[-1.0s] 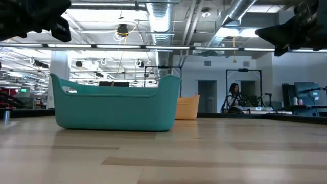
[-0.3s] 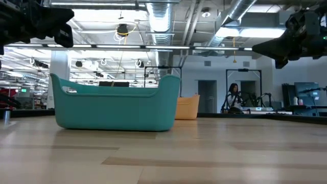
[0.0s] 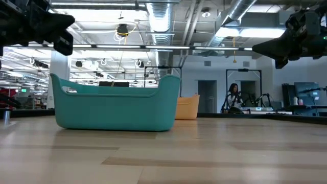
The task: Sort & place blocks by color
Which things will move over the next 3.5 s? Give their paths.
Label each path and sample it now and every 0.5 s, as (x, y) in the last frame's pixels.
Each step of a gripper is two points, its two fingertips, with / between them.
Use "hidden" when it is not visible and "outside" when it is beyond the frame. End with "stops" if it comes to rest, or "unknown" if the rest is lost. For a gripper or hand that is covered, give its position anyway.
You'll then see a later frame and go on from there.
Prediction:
robot's left gripper: (73, 20)/(73, 20) (78, 35)/(78, 35) (80, 38)/(80, 38) stops

